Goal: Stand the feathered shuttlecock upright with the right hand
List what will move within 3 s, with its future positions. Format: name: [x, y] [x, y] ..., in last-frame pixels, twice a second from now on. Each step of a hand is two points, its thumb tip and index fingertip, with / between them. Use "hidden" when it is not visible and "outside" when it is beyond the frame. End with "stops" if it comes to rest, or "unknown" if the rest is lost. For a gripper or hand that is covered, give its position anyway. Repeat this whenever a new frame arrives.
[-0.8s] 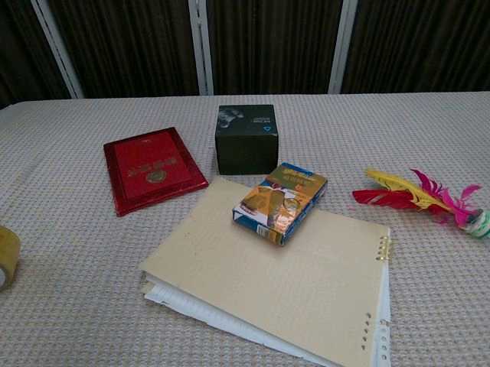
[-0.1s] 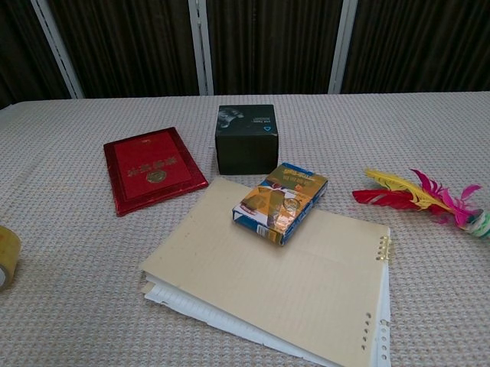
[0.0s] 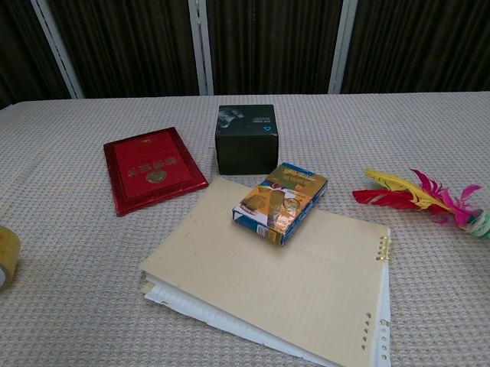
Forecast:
colorful feathered shuttlecock: [429, 201] [429, 201] [429, 202] [433, 199] [460, 179] [486, 199] [484, 219]
right robot hand: outside [442, 211]/[413, 166] [416, 210]/[399, 171] [400, 203]/[397, 173] [420, 182]/[436, 166] outside outside

